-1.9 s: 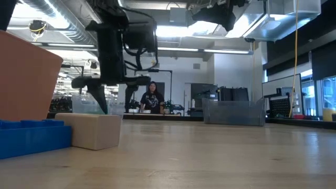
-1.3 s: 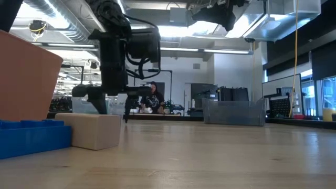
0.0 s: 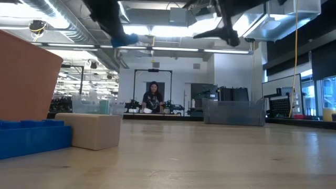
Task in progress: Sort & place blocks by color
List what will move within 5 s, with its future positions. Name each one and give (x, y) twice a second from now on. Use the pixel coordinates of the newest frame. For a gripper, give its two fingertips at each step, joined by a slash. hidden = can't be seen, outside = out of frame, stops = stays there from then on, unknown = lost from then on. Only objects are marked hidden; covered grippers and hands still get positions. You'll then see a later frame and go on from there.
blue toy brick: (125, 40) (158, 49) (162, 50) (168, 49) (200, 50) (227, 58) (229, 85) (229, 105) stops
robot's left gripper: (128, 44)/(128, 43) (163, 53)/(163, 52) (165, 54)/(165, 54) (163, 54)/(165, 53) (136, 27)/(138, 21) (118, 8)/outside (117, 7)/outside stops
robot's right gripper: (183, 9)/(193, 37) (161, 36)/(172, 62) (162, 40)/(168, 55) (163, 42)/(166, 50) (204, 50)/(209, 55) (225, 42)/(229, 46) (222, 82)/(227, 83) (221, 106)/(227, 107) (225, 93)/(238, 95) (226, 19)/(232, 39) outside/(222, 9)

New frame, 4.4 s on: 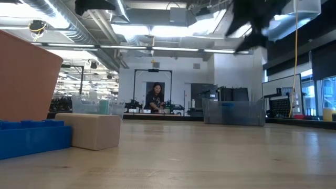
robot's right gripper: (225, 40)/(234, 55) outside/(223, 13) outside/(269, 11) outside outside outside outside outside outside outside outside

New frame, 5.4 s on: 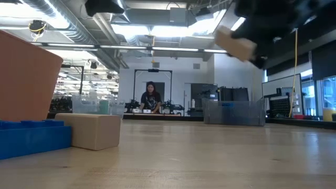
wooden block: (235, 44) (139, 24) (34, 17) hidden hidden hidden hidden hidden hidden hidden hidden
robot's left gripper: (125, 11)/outside (133, 15)/outside outside outside outside outside outside outside (144, 39)/(123, 15) (125, 99)/(85, 95) (123, 136)/(83, 146)
robot's right gripper: (230, 44)/(228, 56) (134, 24)/(137, 34) (30, 6)/(43, 20) (7, 17)/(41, 44) (96, 27)/(107, 44) (248, 60)/(238, 79) outside/(222, 10) outside/(221, 5) outside/(221, 12) outside/(222, 18) outside/(222, 19)

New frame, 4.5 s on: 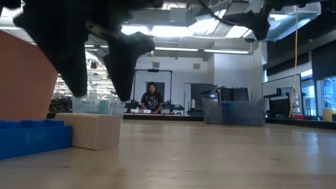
wooden block: (88, 131) (91, 130) (98, 129) (141, 62) (140, 1) hidden hidden hidden hidden hidden hidden
robot's left gripper: (125, 99)/(85, 95) (123, 136)/(83, 146) (120, 136)/(106, 139) (155, 70)/(153, 66) outside outside outside outside outside outside outside
robot's right gripper: outside/(222, 18) outside/(222, 19) outside/(222, 20) outside/(222, 19) outside/(222, 18) outside/(222, 18) outside/(222, 18) outside/(222, 18) outside/(222, 18) outside/(223, 20) outside/(224, 27)

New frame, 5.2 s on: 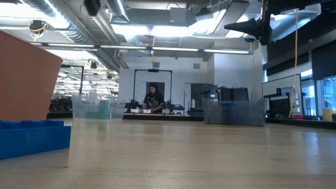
robot's left gripper: outside (16, 3)/outside outside outside (21, 28)/outside (64, 14)/outside (83, 18)/outside (94, 3)/outside outside (104, 37)/(112, 2) (60, 104)/(80, 100)
robot's right gripper: outside/(224, 27) outside/(224, 27) outside/(224, 27) outside/(224, 29) outside/(224, 29) outside/(224, 30) outside/(224, 30) outside/(224, 30) outside/(224, 31) (221, 3)/(226, 35) (223, 2)/(226, 36)

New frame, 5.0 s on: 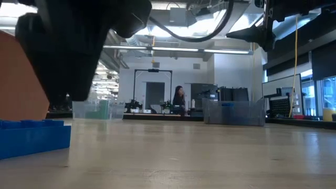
blue toy brick: (30, 139) (30, 139) (30, 139) (30, 139) (32, 139) (87, 135) (106, 134) (106, 134) (108, 119) (119, 45) (126, 2)
robot's left gripper: (60, 104)/(80, 100) (52, 107)/(66, 101) (58, 112)/(81, 110) (55, 114)/(79, 112) (35, 127)/(49, 130) (119, 122)/(115, 127) (129, 81)/(144, 69) (90, 118)/(109, 121) (79, 139)/(94, 147) (100, 112)/(103, 114) outside

